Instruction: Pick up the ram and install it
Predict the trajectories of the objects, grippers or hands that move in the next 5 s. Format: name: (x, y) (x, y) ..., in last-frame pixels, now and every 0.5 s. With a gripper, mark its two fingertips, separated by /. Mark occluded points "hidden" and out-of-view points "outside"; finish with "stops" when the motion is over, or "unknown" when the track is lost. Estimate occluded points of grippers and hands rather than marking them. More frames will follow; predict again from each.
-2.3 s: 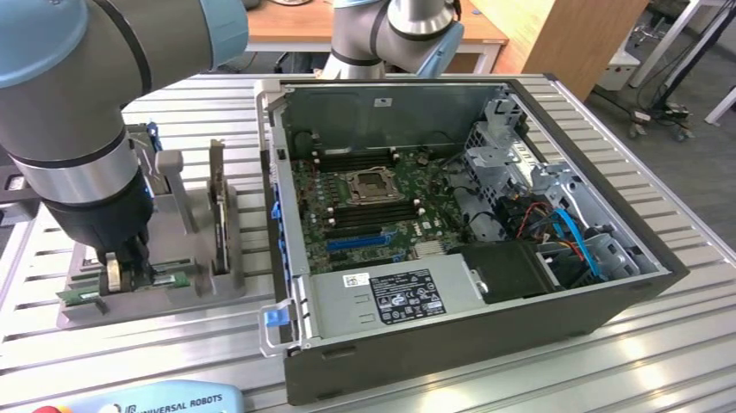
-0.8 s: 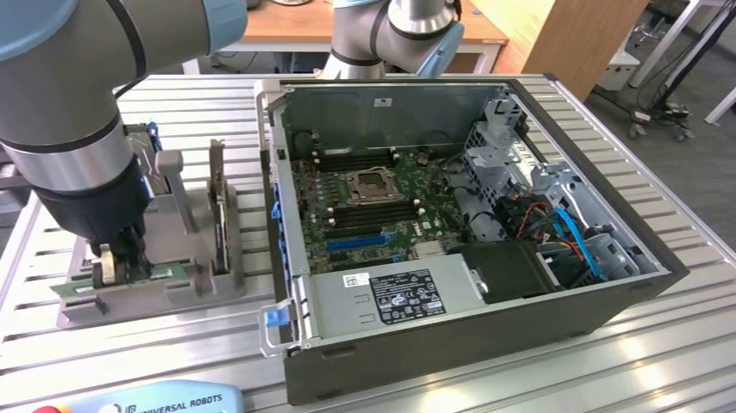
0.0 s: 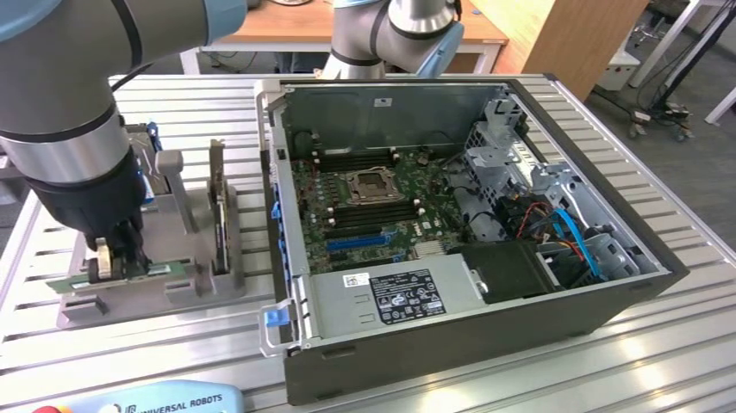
green RAM stick: (116, 278) (114, 275) (112, 272) (110, 269) (109, 266) (106, 262) (103, 257) (100, 253) (97, 249) (95, 245) (92, 241)
black two-finger gripper: (121, 279)/(121, 272) (119, 275)/(119, 268) (117, 272)/(117, 265) (116, 268)/(116, 261) (114, 265)/(114, 258) (112, 260)/(112, 254) (110, 256)/(110, 249) (108, 252)/(108, 245) (106, 248)/(106, 241) (104, 244)/(104, 237) (102, 240)/(102, 233)

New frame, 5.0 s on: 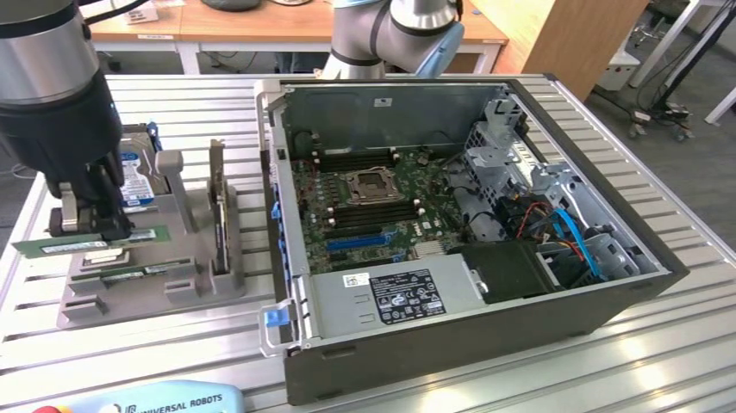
green RAM stick: (92, 241) (90, 238) (90, 234) (90, 231) (90, 228) (88, 226) (88, 224) (87, 223) (86, 221) (84, 217) (82, 213)
black two-finger gripper: (102, 240)/(102, 233) (102, 236)/(102, 229) (102, 232)/(102, 225) (103, 228)/(102, 221) (103, 226)/(102, 219) (104, 223)/(102, 216) (104, 222)/(102, 215) (105, 220)/(102, 213) (105, 217)/(102, 210) (105, 214)/(102, 207) (105, 210)/(102, 203)

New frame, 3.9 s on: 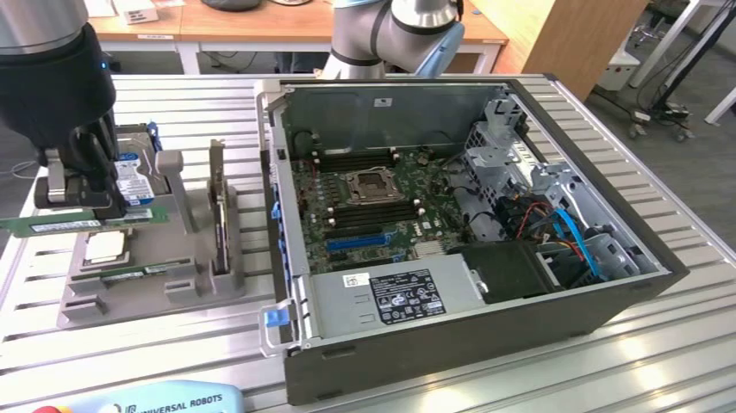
green RAM stick: (86, 221) (85, 218) (83, 214) (81, 210) (79, 206) (79, 203) (78, 199) (77, 195) (76, 192) (75, 189) (74, 186)
black two-finger gripper: (105, 218)/(102, 211) (105, 214)/(102, 207) (105, 211)/(102, 204) (105, 207)/(102, 200) (105, 203)/(102, 196) (104, 199)/(102, 192) (103, 195)/(101, 189) (103, 192)/(101, 185) (103, 189)/(101, 182) (102, 185)/(100, 178) (102, 182)/(99, 175)

